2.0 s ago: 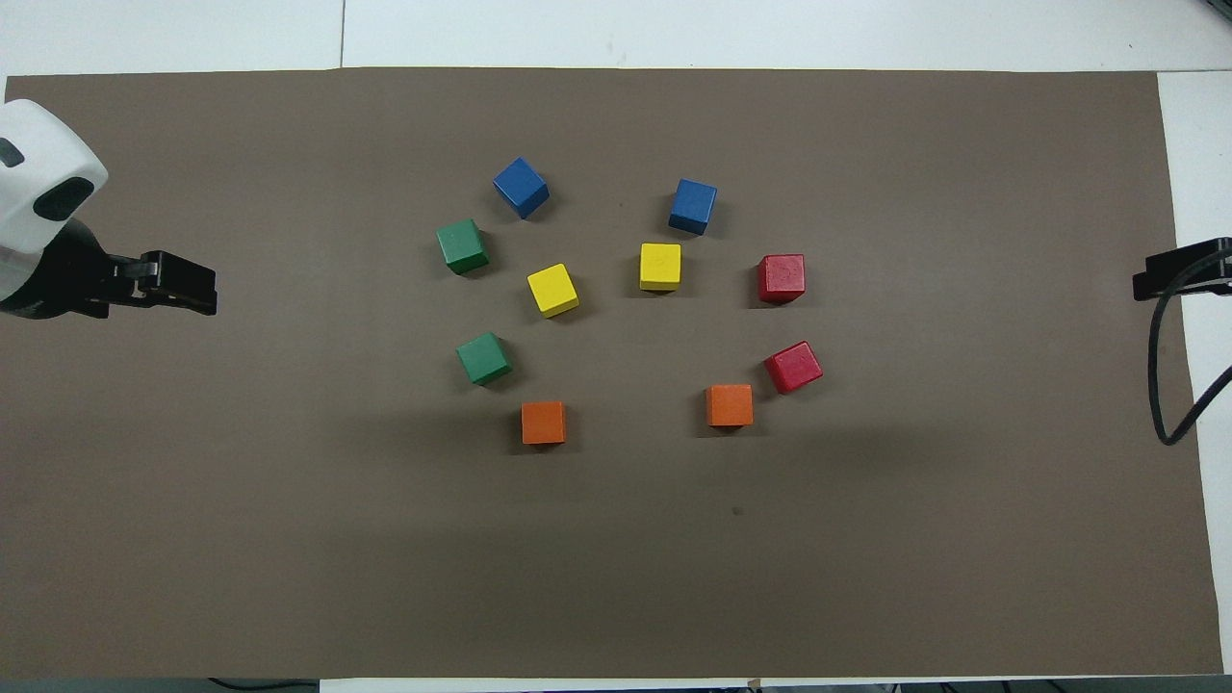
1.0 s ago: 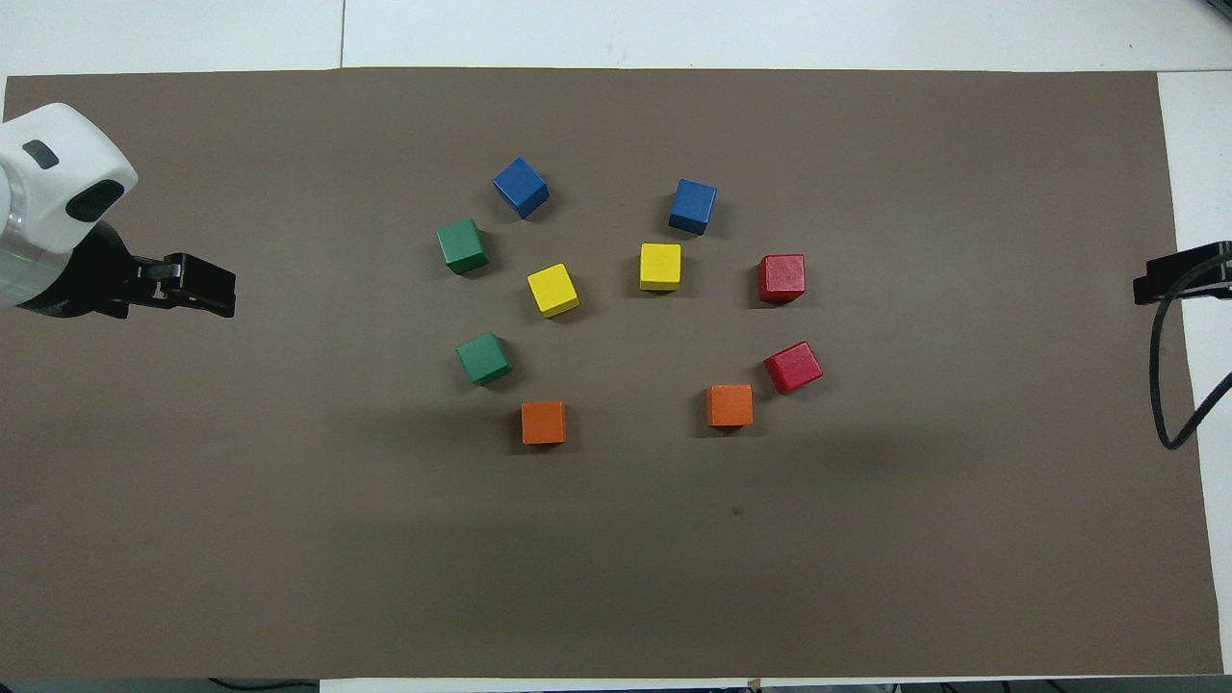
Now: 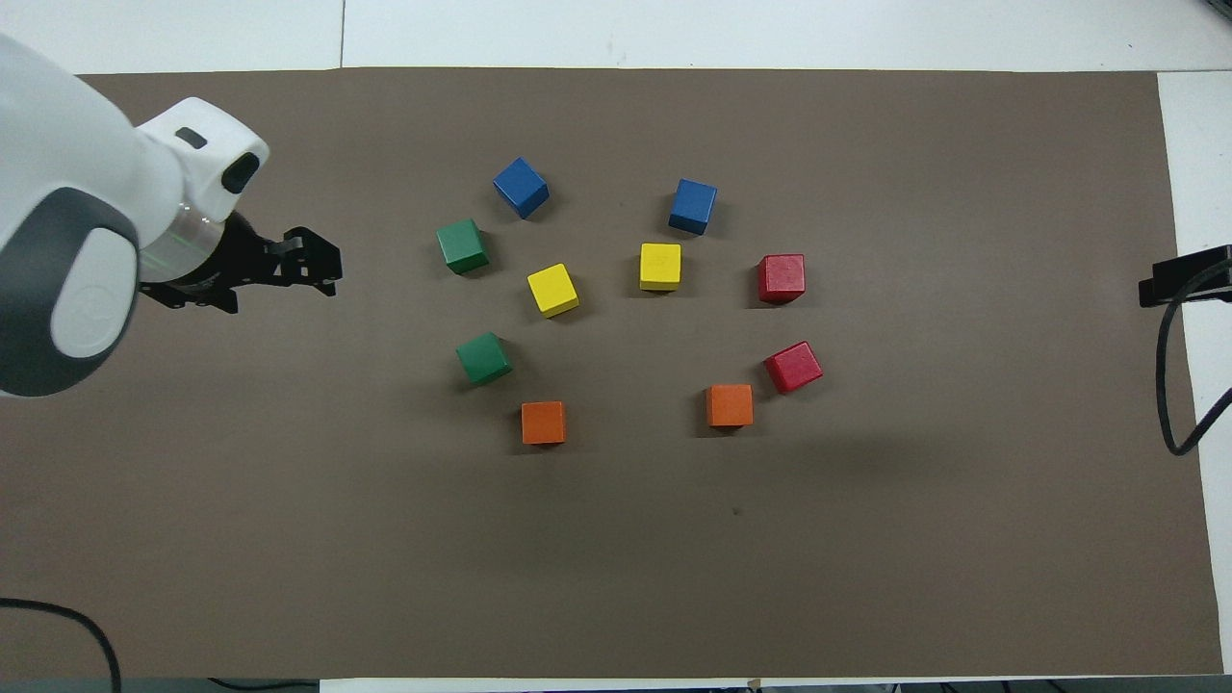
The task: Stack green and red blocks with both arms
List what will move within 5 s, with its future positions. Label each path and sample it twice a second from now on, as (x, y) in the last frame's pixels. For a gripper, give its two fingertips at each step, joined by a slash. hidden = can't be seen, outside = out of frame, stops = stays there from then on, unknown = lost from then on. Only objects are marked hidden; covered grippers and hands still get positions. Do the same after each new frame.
green block: (483, 358) (483, 358) (483, 358) (483, 358) (483, 358) (483, 358) (483, 358) (479, 362) (325, 360) (252, 345) (237, 339)
robot's left gripper: (320, 285)/(229, 301) (439, 277)/(365, 306) (474, 299)/(410, 334) (494, 311)/(432, 346) (504, 325)/(443, 359) (511, 335)/(450, 364) (508, 336)/(451, 362) (494, 346)/(458, 362) (350, 348)/(307, 356) (273, 335)/(231, 338) (264, 332)/(224, 332)
robot's right gripper: outside/(1149, 294) (1211, 307)/(1107, 306) (1067, 310)/(976, 311) (968, 324)/(884, 321) (900, 332)/(821, 331) (883, 321)/(808, 328) (857, 324)/(783, 335) (836, 338)/(768, 359) stops

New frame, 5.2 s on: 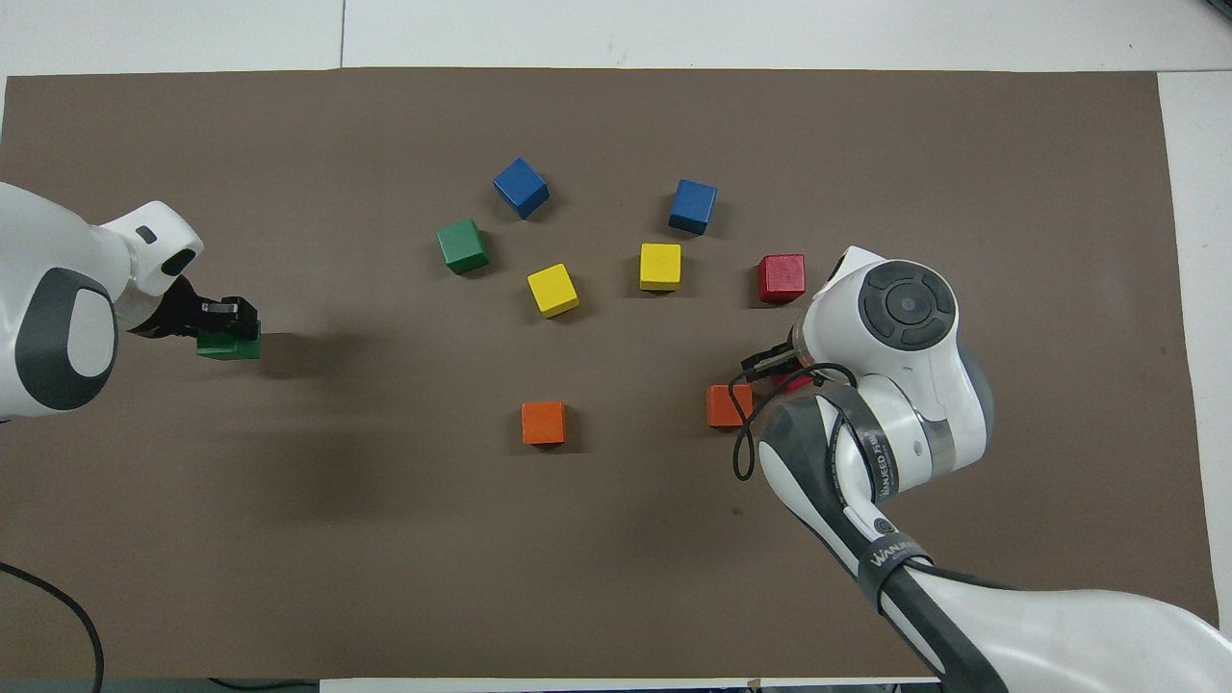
green block: (229, 337) (240, 335) (250, 338) (258, 339) stops
red block: (793, 366) (793, 366) (793, 366) (817, 343) (911, 310) (995, 313) (982, 327) stops
robot's left gripper: (247, 329)/(207, 330) (256, 323)/(216, 327) (267, 323)/(228, 329) (273, 327)/(234, 333) (286, 324)/(228, 333) (285, 314)/(218, 325) (330, 282)/(263, 305) (415, 248)/(348, 277) (479, 235)/(413, 258) (489, 225)/(425, 249) (490, 234)/(428, 257)
robot's right gripper: (829, 345)/(764, 366) (826, 347)/(762, 368) (811, 353)/(773, 364) (816, 343)/(777, 350) (951, 292)/(908, 292) (1023, 304)/(981, 304) (1005, 317)/(965, 318) (996, 323)/(957, 324) (996, 322)/(957, 324) (1014, 317)/(946, 320) (1009, 277)/(935, 284)

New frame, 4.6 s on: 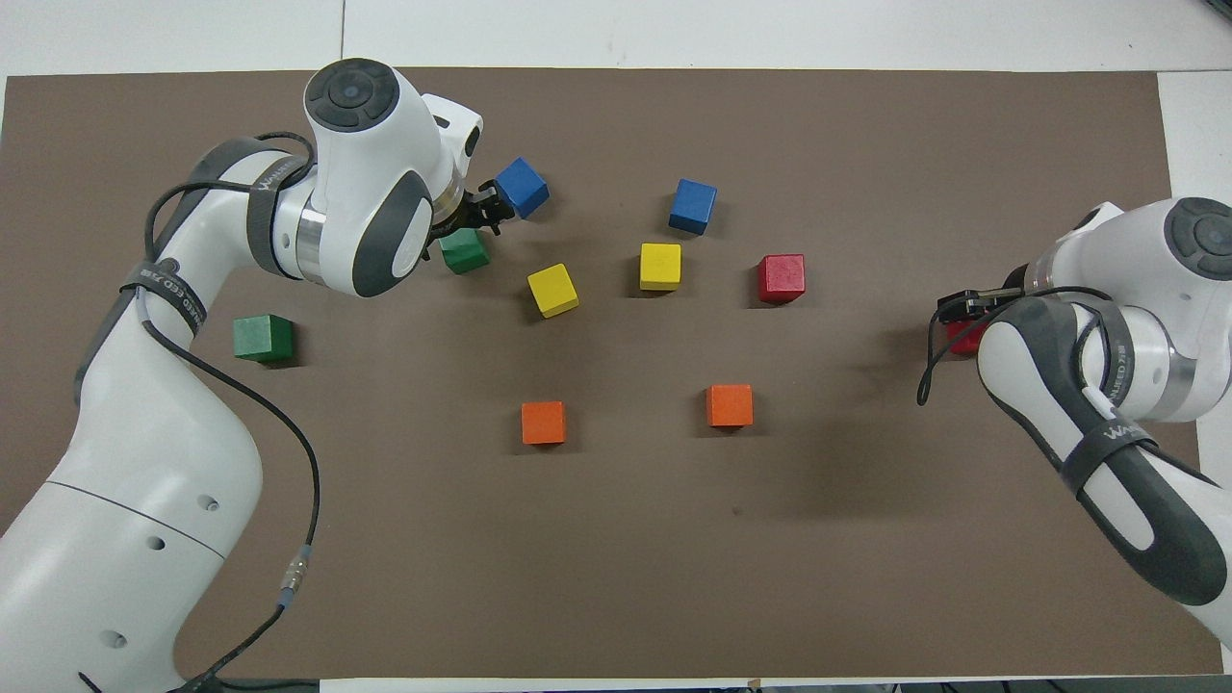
green block: (462, 246) (462, 246) (462, 247) (458, 250) (400, 252) (257, 310) (232, 321) (217, 326) (224, 330) stops
red block: (782, 277) (782, 277) (782, 277) (782, 277) (782, 277) (782, 277) hidden (782, 277) hidden hidden (872, 249)
robot's left gripper: (489, 226)/(425, 250) (491, 238)/(429, 261) (492, 240)/(432, 265) (480, 247)/(446, 263) (419, 249)/(381, 264) (285, 310)/(241, 318) (264, 326)/(220, 327) (245, 330)/(202, 333) (255, 335)/(214, 341) stops
robot's right gripper: (1016, 312)/(947, 315) (1005, 261)/(929, 270) (983, 244)/(905, 252) (918, 224)/(842, 229) (867, 230)/(794, 231) (828, 235)/(758, 238) (808, 252)/(741, 254) (822, 263)/(756, 264) (816, 271)/(753, 273) (805, 270)/(767, 271) (901, 231)/(858, 233)

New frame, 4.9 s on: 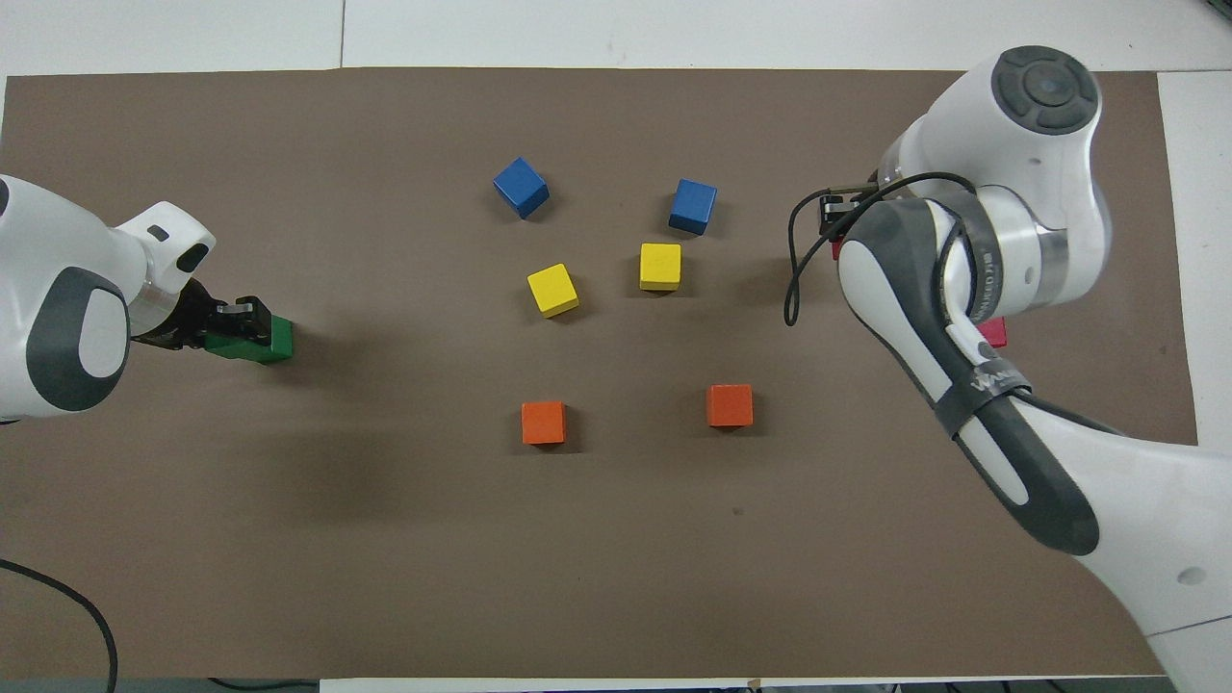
red block: (857, 239) (932, 290) (968, 310) (1004, 329) stops
robot's left gripper: (261, 335)/(220, 342) (263, 334)/(222, 341) (263, 334)/(222, 340) (263, 333)/(222, 340) (264, 333)/(223, 340) (265, 336)/(224, 342) (265, 336)/(224, 342) (271, 332)/(212, 342) (272, 330)/(202, 341) (228, 319)/(148, 332) (194, 334)/(106, 348)
robot's right gripper: (875, 232)/(833, 233) (951, 285)/(907, 286) (1040, 322)/(997, 324) (1025, 333)/(984, 335) (1020, 332)/(979, 336) (1017, 332)/(977, 336) (1016, 329)/(975, 333) stops

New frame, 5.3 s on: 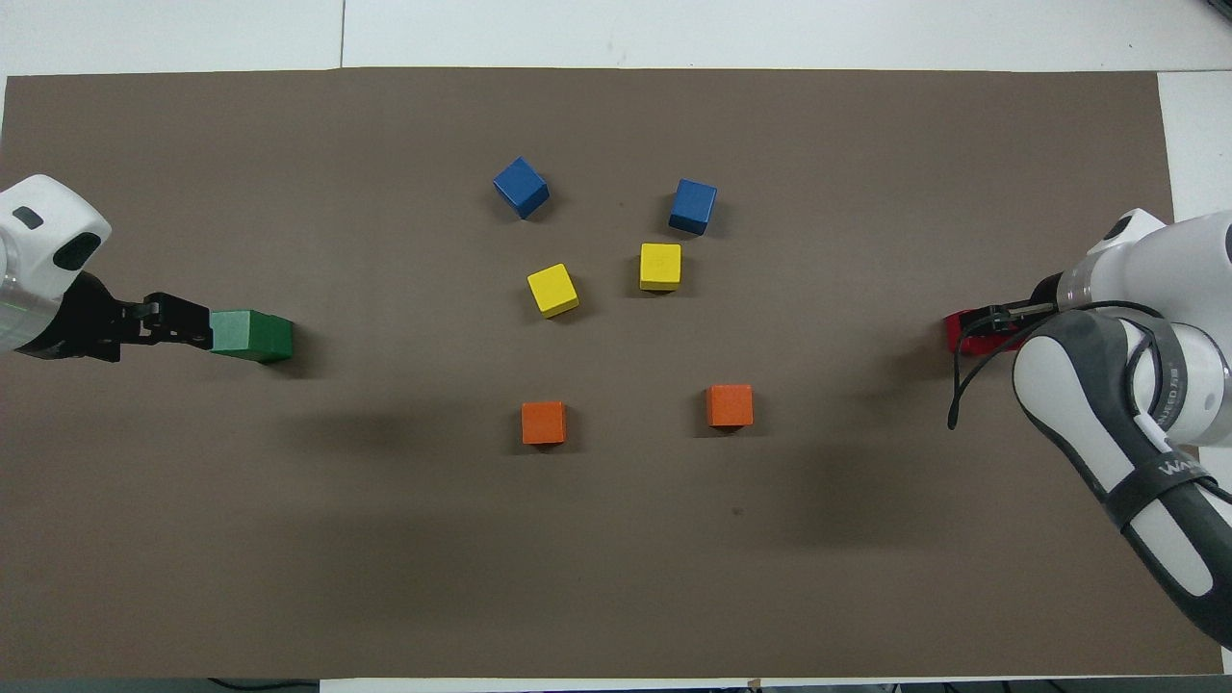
robot's left gripper: (201, 337)/(113, 349) (249, 340)/(161, 345) (241, 327)/(154, 334) (222, 326)/(134, 336) (223, 327)/(135, 336) (210, 319)/(119, 329) (184, 315)/(86, 326) (181, 309)/(83, 319) stops
robot's right gripper: (1034, 321)/(967, 327) (1045, 298)/(973, 306) (1077, 254)/(992, 263) (1148, 282)/(1049, 292) (1166, 290)/(1065, 300) (1182, 291)/(1079, 301) (1191, 292)/(1087, 301) (1183, 287)/(1080, 295) (1187, 286)/(1084, 294) (1195, 274)/(1091, 281) (1214, 269)/(1107, 276)

